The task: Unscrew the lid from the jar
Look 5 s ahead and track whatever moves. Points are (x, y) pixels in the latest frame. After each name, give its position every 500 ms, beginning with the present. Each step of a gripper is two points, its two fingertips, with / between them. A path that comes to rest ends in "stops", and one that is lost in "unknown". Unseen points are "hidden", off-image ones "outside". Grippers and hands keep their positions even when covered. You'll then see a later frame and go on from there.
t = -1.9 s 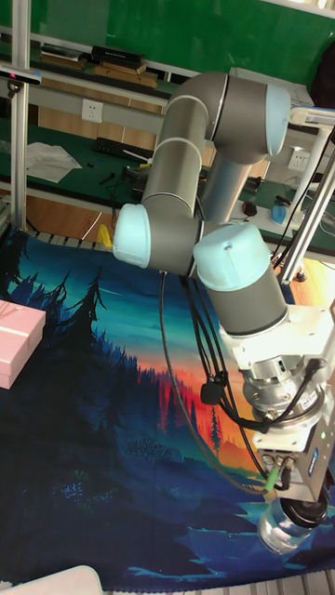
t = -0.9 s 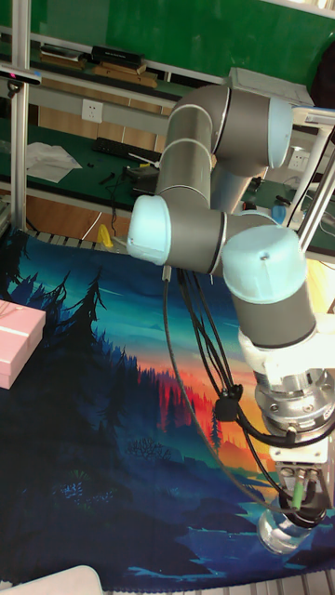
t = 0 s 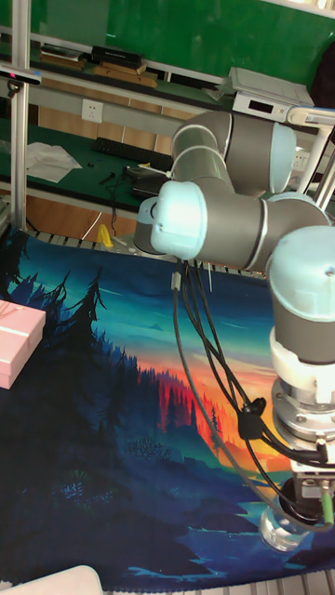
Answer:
clear glass jar: (287, 521) (287, 521) (287, 521) (285, 522) (280, 521) stops
black lid with knob: (303, 501) (303, 500) (303, 501) (301, 501) (296, 499) stops
black two-finger gripper: (315, 497)/(310, 483) (317, 495)/(308, 483) (318, 495)/(307, 484) (315, 498)/(304, 484) (300, 505)/(295, 476) (294, 497)/(298, 472) (287, 490)/(301, 469) (281, 482)/(304, 465) (287, 485)/(311, 471) (294, 488)/(317, 477) (300, 491)/(324, 483)

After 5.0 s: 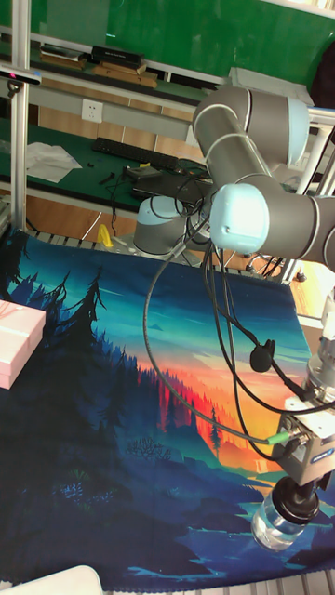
clear glass jar: (280, 520) (279, 520) (279, 519) (279, 519) (279, 520) (279, 521) (278, 521) (274, 520) (271, 517) (269, 514) (268, 510)
black lid with knob: (296, 499) (295, 498) (294, 497) (293, 496) (295, 498) (296, 499) (294, 499) (291, 497) (287, 495) (284, 492) (284, 488)
black two-finger gripper: (300, 491)/(324, 483) (301, 490)/(320, 481) (302, 489)/(316, 480) (302, 489)/(313, 480) (304, 492)/(311, 480) (306, 495)/(309, 481) (305, 495)/(304, 480) (304, 493)/(298, 478) (301, 490)/(294, 476) (297, 487)/(290, 473) (297, 482)/(289, 469)

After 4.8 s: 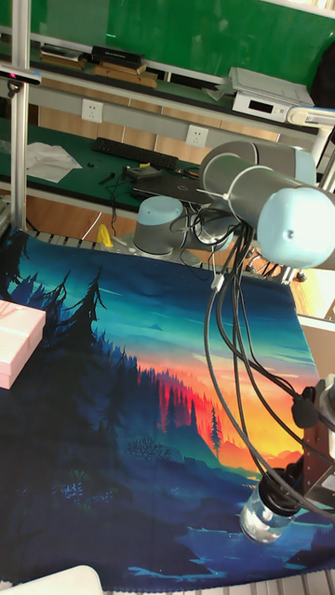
clear glass jar: (267, 512) (270, 505) (272, 498) stops
black lid with knob: (283, 491) (285, 484) (287, 476) stops
black two-finger gripper: (296, 486)/(288, 472) (299, 478)/(291, 465) (301, 470)/(293, 457) (302, 467)/(293, 454) (302, 468)/(292, 454) (301, 471)/(292, 453) (301, 474)/(292, 452) (300, 475)/(293, 451) (296, 474)/(296, 450) (293, 474)/(299, 450) (291, 472)/(301, 448)

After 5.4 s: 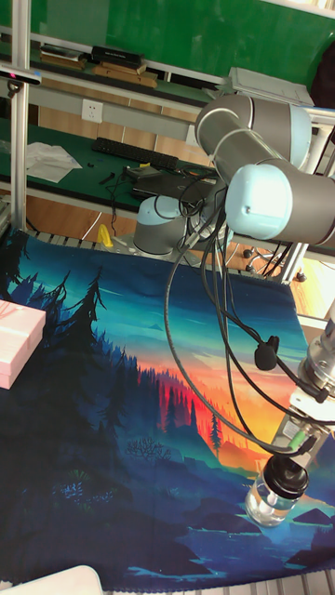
clear glass jar: (273, 496) (273, 496) (273, 496) (273, 497) (273, 496) (274, 496) (274, 497) (274, 500) (275, 504) (276, 506) (277, 507)
black lid with knob: (287, 475) (287, 475) (287, 475) (287, 476) (287, 475) (287, 475) (288, 475) (289, 478) (290, 481) (291, 484) (292, 485)
black two-finger gripper: (289, 469)/(301, 446) (290, 471)/(301, 448) (290, 473)/(301, 451) (292, 472)/(301, 455) (293, 471)/(300, 456) (295, 470)/(299, 456) (297, 470)/(298, 457) (300, 472)/(297, 460) (303, 474)/(297, 462) (306, 476)/(297, 463) (309, 479)/(298, 464)

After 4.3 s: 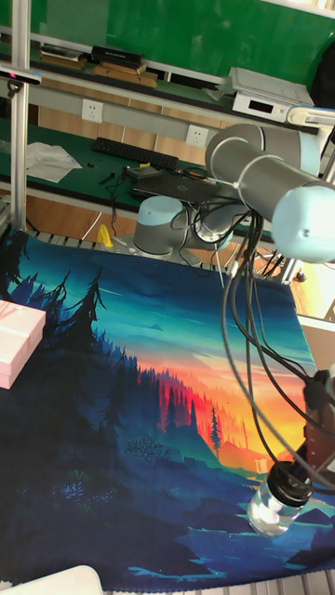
black two-finger gripper: (305, 475)/(296, 463) (308, 478)/(298, 463) (310, 480)/(299, 464) (312, 483)/(301, 464) (307, 488)/(302, 465) (304, 488)/(306, 464) (300, 486)/(310, 463) (299, 485)/(311, 466) (297, 484)/(312, 469) stops

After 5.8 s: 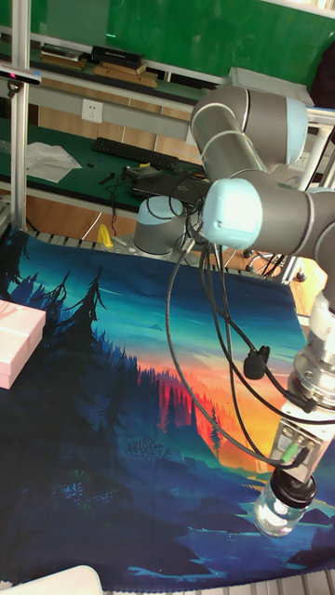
black lid with knob: (294, 485) (295, 487) (296, 489) (298, 491) (296, 492) stops
black two-finger gripper: (300, 482)/(308, 470) (303, 483)/(306, 471) (307, 485)/(305, 473) (311, 487)/(303, 475) (311, 484)/(300, 477) (311, 483)/(298, 479) (313, 482)/(297, 478) (316, 480)/(296, 474) (315, 481)/(298, 470) (312, 484)/(299, 466) (309, 486)/(301, 462)

